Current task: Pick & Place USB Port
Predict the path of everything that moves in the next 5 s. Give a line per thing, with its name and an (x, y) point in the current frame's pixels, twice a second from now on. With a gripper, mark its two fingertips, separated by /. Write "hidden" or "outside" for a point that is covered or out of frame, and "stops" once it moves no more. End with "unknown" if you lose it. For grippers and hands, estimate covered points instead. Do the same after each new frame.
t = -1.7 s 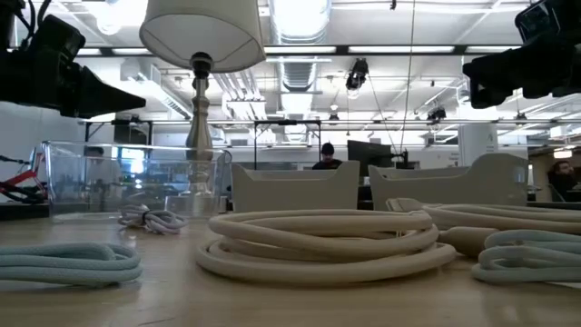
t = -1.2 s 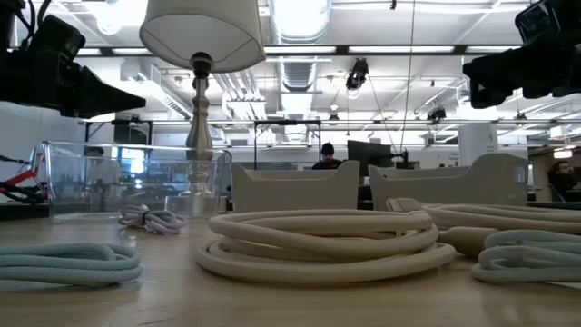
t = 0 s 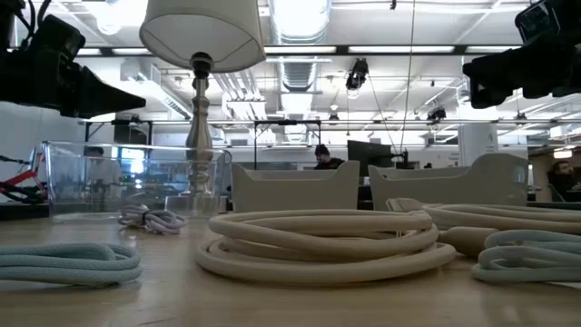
robot's left gripper: (139, 109)/(139, 109) (139, 109)/(139, 109) (139, 109)/(139, 109) (139, 109)/(139, 109) (139, 109)/(139, 109) (139, 109)/(139, 109) (139, 109)/(139, 109) (141, 90)/(140, 90) (147, 46)/(141, 34) (163, 28)/(154, 16) (180, 61)/(167, 54)
robot's right gripper: (469, 67)/(464, 70) (469, 67)/(464, 70) (469, 67)/(464, 70) (469, 67)/(464, 70) (469, 67)/(464, 70) (469, 67)/(464, 70) (469, 67)/(464, 70) (465, 26)/(461, 29) outside outside outside/(382, 0)

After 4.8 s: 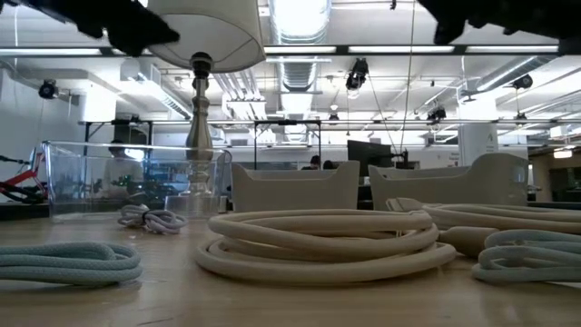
small lilac bundled cable: (152, 219) (152, 219) (152, 219) (151, 210) (168, 136) (153, 107) (123, 144) (104, 191) (107, 209) stops
robot's left gripper: (176, 38)/(165, 28) (182, 107)/(166, 106) (169, 196)/(150, 202) (158, 222)/(151, 224) (190, 129)/(189, 130) (168, 85)/(168, 85) (128, 143)/(130, 143) (119, 171)/(123, 173) (128, 164)/(134, 167) (179, 112)/(184, 111) (195, 54)/(190, 40)
robot's right gripper: outside outside/(363, 10) outside/(359, 9) (364, 3)/(359, 13) stops

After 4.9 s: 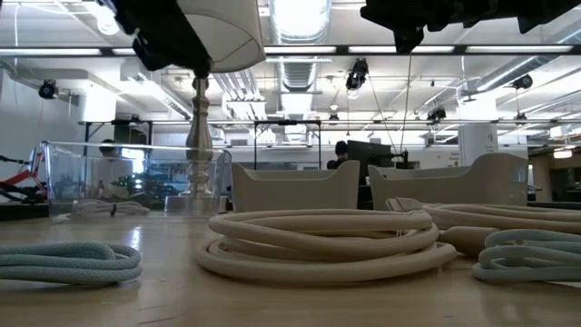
light blue braided cable: (64, 264) (64, 264) (64, 264) (64, 264) (69, 261) (108, 212) (161, 133) (152, 150) (146, 165) (151, 173) (150, 173)
robot's left gripper: (203, 68)/(202, 58) (165, 72)/(150, 46) (70, 178)/(20, 153) (18, 229)/outside (7, 264)/outside (106, 218)/(100, 219) (170, 102)/(171, 100) (165, 117)/(167, 117) (152, 163)/(155, 164) stops
robot's right gripper: (364, 5)/(360, 14) (365, 9)/(360, 17) (365, 11)/(361, 18) (366, 16)/(361, 23) (367, 19)/(363, 26) (367, 20)/(363, 26) (369, 29)/(365, 34) (372, 39)/(369, 45) stops

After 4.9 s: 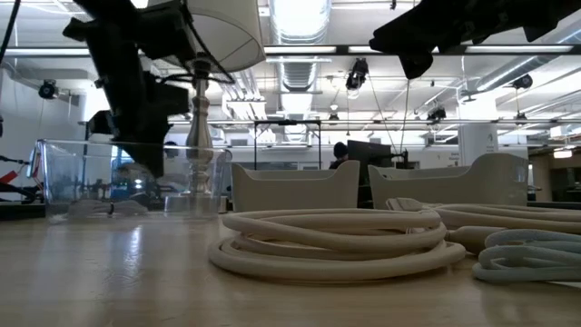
light blue braided cable: (150, 174) (153, 172) (151, 189) (145, 203) (144, 206) stops
robot's left gripper: (152, 168)/(157, 168) (145, 170)/(151, 170) (147, 181)/(151, 181) (143, 185)/(150, 186) (174, 160)/(181, 159) (218, 107)/(220, 104) (223, 76)/(220, 72) (233, 63)/(230, 59) stops
robot's right gripper: (372, 40)/(369, 45) (372, 39)/(369, 46) (372, 40)/(369, 46) (372, 39)/(369, 46) (374, 36)/(370, 44) outside/(348, 12) (468, 73)/(448, 103) outside outside/(565, 177) outside outside

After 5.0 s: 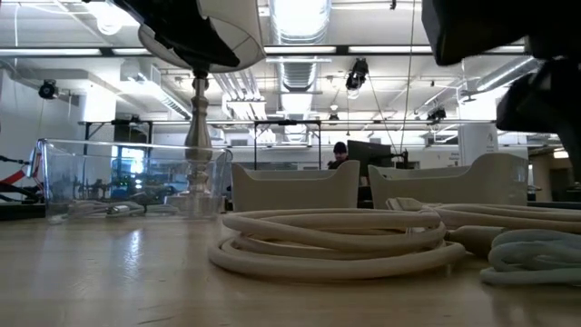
pale blue-grey braided cable: (538, 258) (521, 238) (504, 218) (379, 5) hidden hidden (222, 29) (222, 29) (221, 32) (217, 41) (197, 46)
robot's left gripper: (232, 65)/(229, 61) (230, 68)/(227, 64) (229, 68)/(227, 63) (225, 48)/(220, 40) (230, 29)/(227, 22) (227, 38)/(229, 29) (230, 53)/(234, 46) (229, 55)/(233, 48) (231, 54)/(231, 54) (227, 71)/(227, 71) (208, 75)/(208, 75)
robot's right gripper: outside outside (516, 214)/(511, 215) outside (276, 5)/(276, 8) (249, 2)/(249, 5) (205, 20)/(206, 22) (207, 8)/(208, 10) (209, 17)/(210, 21) (229, 35)/(230, 45) (286, 56)/(287, 67)

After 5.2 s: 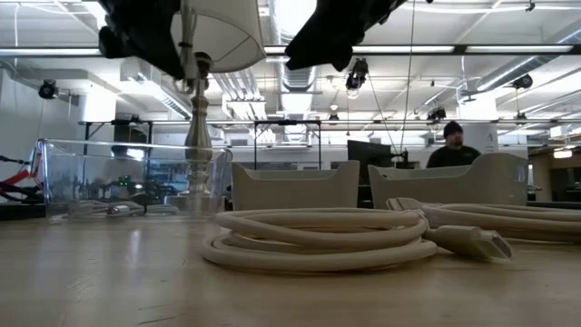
pale blue-grey braided cable: (187, 47) (178, 119) (172, 160) (170, 181) (173, 203) (174, 208) stops
thick white coiled cable: (336, 240) (336, 240) (336, 240) (336, 240) (336, 240) (336, 240) (336, 240) (336, 240) (336, 240) (337, 234) (339, 226)
robot's left gripper: (181, 76)/(181, 75) (157, 142)/(158, 142) (145, 178)/(146, 178) (142, 193)/(142, 193) (144, 191)/(147, 192) (155, 165)/(159, 166) (161, 117)/(163, 116) (141, 95)/(139, 93) (129, 112)/(125, 111) stops
robot's right gripper: (288, 54)/(289, 65) (288, 56)/(289, 66) (291, 58)/(291, 68) (291, 59)/(291, 67) (291, 59)/(291, 67) (292, 63)/(292, 70) (295, 70)/(295, 77) (307, 94)/(308, 101) (330, 117)/(328, 125) (326, 167)/(324, 174) (318, 222)/(317, 225)

